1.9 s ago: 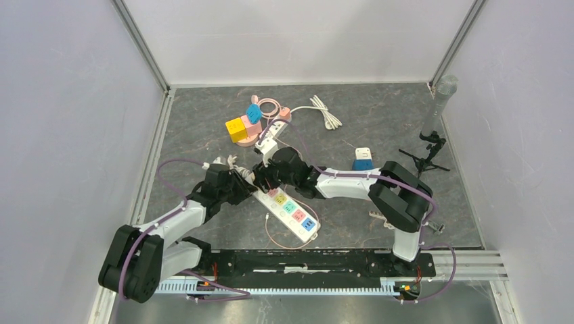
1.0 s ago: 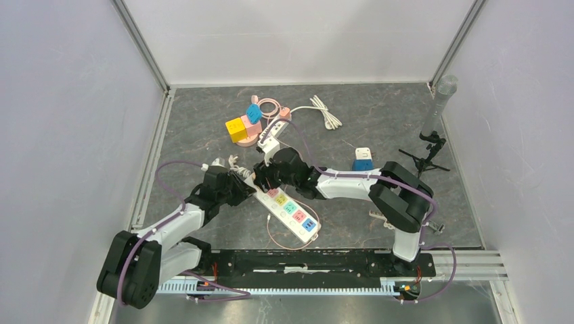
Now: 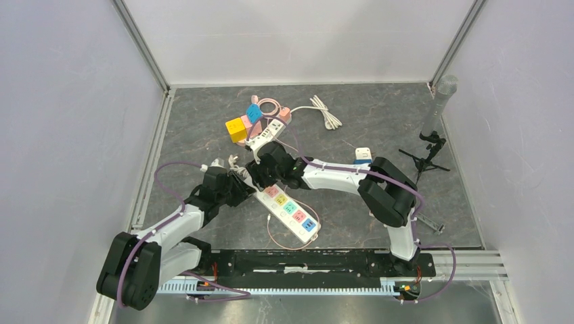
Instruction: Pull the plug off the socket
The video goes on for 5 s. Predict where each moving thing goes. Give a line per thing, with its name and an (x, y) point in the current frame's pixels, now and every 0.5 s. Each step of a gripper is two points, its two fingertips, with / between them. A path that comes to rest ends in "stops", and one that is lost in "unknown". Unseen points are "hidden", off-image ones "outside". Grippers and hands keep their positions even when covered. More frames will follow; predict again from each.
robot's left gripper: (249, 194)/(254, 190) (251, 194)/(256, 191) (254, 194)/(258, 190) (256, 194)/(261, 190) (257, 194)/(261, 190) (256, 193)/(261, 189) (239, 186)/(255, 174) (227, 193)/(246, 180) (223, 189)/(243, 175) (219, 181)/(240, 168) (220, 172)/(242, 159)
robot's right gripper: (254, 182)/(266, 173) (257, 183)/(268, 174) (259, 183)/(270, 174) (262, 182)/(274, 174) (260, 184)/(271, 172) (253, 165)/(265, 155) (303, 134)/(318, 127) (344, 137)/(358, 132) (338, 146)/(355, 137) (319, 148)/(339, 138) (298, 180)/(313, 171)

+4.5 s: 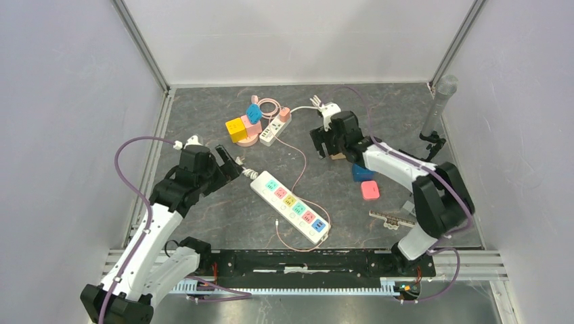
light blue plug adapter: (254, 114) (254, 114) (254, 114) (254, 114) (254, 116) (255, 118) (259, 122) (253, 124) (249, 134) (239, 148) (239, 149)
pink cube adapter: (251, 125) (251, 125) (251, 125) (251, 125) (253, 129) (254, 133) (256, 135) (252, 138) (247, 146) (238, 159) (237, 161)
yellow cube adapter: (237, 130) (237, 130) (237, 130) (237, 130) (240, 135) (244, 141) (246, 145) (242, 148) (234, 154) (224, 166) (225, 170)
round pink socket: (247, 134) (247, 134) (247, 134) (247, 134) (249, 139) (251, 144) (253, 147) (250, 148) (243, 156) (235, 169) (234, 170)
coiled pink power cord: (267, 107) (267, 107) (267, 107) (267, 107) (262, 110) (257, 113) (254, 115) (253, 117) (254, 123) (249, 134) (248, 135)
robot's left gripper: (219, 181)/(240, 168) (220, 171)/(242, 158) (223, 142)/(242, 127) (218, 123)/(233, 108) (234, 135)/(244, 124) (234, 157)/(245, 145) (222, 149)/(235, 135) (220, 152)/(234, 138) (217, 154)/(231, 139) (207, 164)/(222, 148) (207, 174)/(224, 157)
robot's right gripper: (317, 149)/(337, 140) (298, 180)/(312, 171) (300, 179)/(315, 170) (298, 168)/(314, 159) (292, 164)/(307, 157) (273, 158)/(286, 149) (245, 121)/(261, 113) (252, 121)/(260, 118) (253, 131)/(256, 130) (241, 150)/(248, 147) (232, 149)/(243, 144)

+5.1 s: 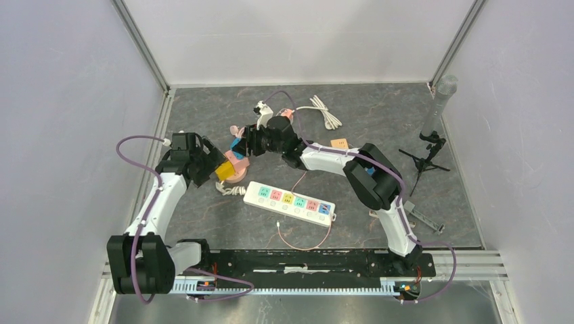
light blue plug adapter: (239, 149) (240, 152) (242, 153) (243, 153) (244, 152) (245, 152) (246, 152) (240, 146) (252, 132) (309, 142) hidden
robot's left gripper: (209, 176)/(226, 159) (216, 180)/(231, 164) (221, 181)/(234, 165) (222, 180)/(233, 166) (222, 179)/(233, 165) (223, 180)/(235, 165) (227, 182)/(240, 165) (228, 180)/(240, 164) (224, 182)/(239, 164) (202, 176)/(222, 159) (200, 180)/(219, 164)
robot's right gripper: (233, 149)/(242, 146) (240, 153)/(242, 153) (239, 157)/(245, 155) (241, 155)/(244, 154) (243, 155)/(245, 154) (244, 155)/(246, 154) (245, 154)/(247, 154) (239, 151)/(241, 151) (251, 133)/(253, 133) (317, 153)/(321, 152) (346, 177)/(349, 176)

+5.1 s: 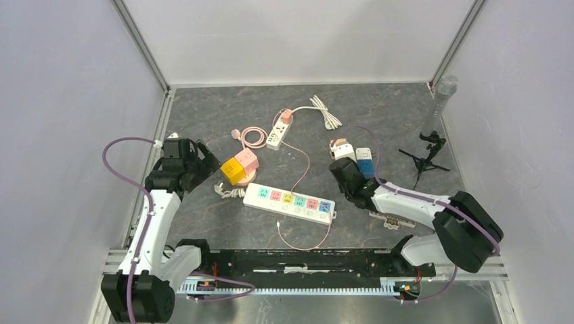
pink cube adapter: (247, 161) (247, 161) (247, 161) (247, 161) (245, 162) (241, 164) (237, 167) (234, 171) stops
yellow cube adapter: (233, 170) (233, 170) (233, 170) (234, 170) (233, 172) (227, 173) (223, 175) (218, 176) stops
round pink socket: (243, 173) (243, 173) (243, 173) (243, 173) (241, 173) (237, 175) (234, 178) (230, 180) stops
robot's left gripper: (199, 180)/(219, 164) (199, 181)/(219, 165) (204, 183)/(224, 167) (215, 188)/(233, 171) (221, 182)/(234, 168) (216, 178)/(229, 164) (204, 179)/(222, 162) (196, 179)/(214, 161) (196, 182)/(215, 164) stops
robot's right gripper: (346, 178)/(349, 177) (334, 176)/(350, 171) (299, 169)/(319, 159) (256, 158)/(272, 150) (248, 159)/(254, 156) (243, 165)/(247, 163) (234, 176)/(247, 164) (233, 165)/(236, 146) (232, 175)/(231, 154) (233, 179)/(233, 161) (231, 185)/(232, 170)

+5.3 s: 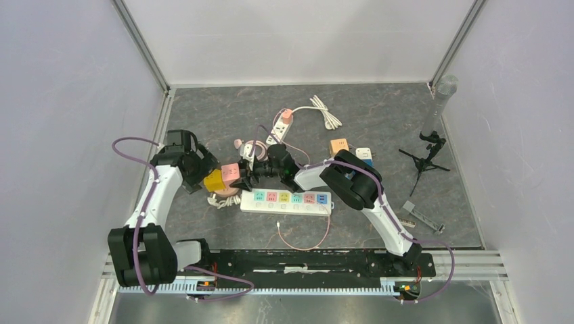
pink cube adapter: (231, 175) (231, 175) (231, 175) (231, 175) (233, 174) (240, 173) (241, 173) stops
yellow cube adapter: (214, 180) (215, 180) (215, 179) (215, 179) (217, 178) (223, 175) (224, 175) stops
round pink socket: (227, 183) (227, 183) (227, 183) (227, 183) (229, 183) (234, 182) (235, 182) (236, 181) stops
coiled pink power cord: (253, 149) (253, 149) (253, 149) (253, 149) (256, 150) (263, 151) (265, 151) stops
robot's left gripper: (201, 186)/(219, 168) (198, 185)/(214, 168) (199, 190)/(214, 176) (200, 191)/(214, 177) (206, 188)/(218, 176) (213, 184)/(223, 175) (216, 183)/(226, 175) (217, 182)/(227, 174) stops
robot's right gripper: (231, 184)/(233, 168) (231, 184)/(232, 167) (225, 182)/(224, 164) (226, 182)/(225, 168) (229, 182)/(228, 168) (235, 180)/(235, 165) (236, 179)/(237, 165) (237, 178)/(238, 164) (238, 177)/(239, 163) (237, 173)/(238, 159) (240, 181)/(240, 166)

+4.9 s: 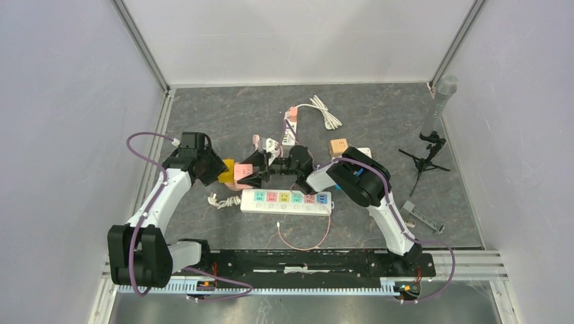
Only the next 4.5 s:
pink cube adapter: (243, 175) (253, 152) (307, 154) (313, 157) (318, 161) (322, 163) hidden hidden hidden (322, 163)
robot's left gripper: (218, 179)/(228, 171) (217, 179)/(232, 167) (211, 171)/(232, 158) (212, 173)/(234, 160) (213, 173)/(234, 160) (212, 172)/(234, 161) (214, 175)/(234, 165) (223, 180)/(239, 173) stops
robot's right gripper: (238, 181)/(239, 166) (245, 158)/(250, 142) (295, 148)/(309, 140) (316, 165)/(331, 160) (311, 161)/(330, 154) (307, 160)/(326, 152) (292, 182)/(304, 175) (275, 190)/(285, 185) (257, 180)/(269, 174) (251, 181)/(259, 177)

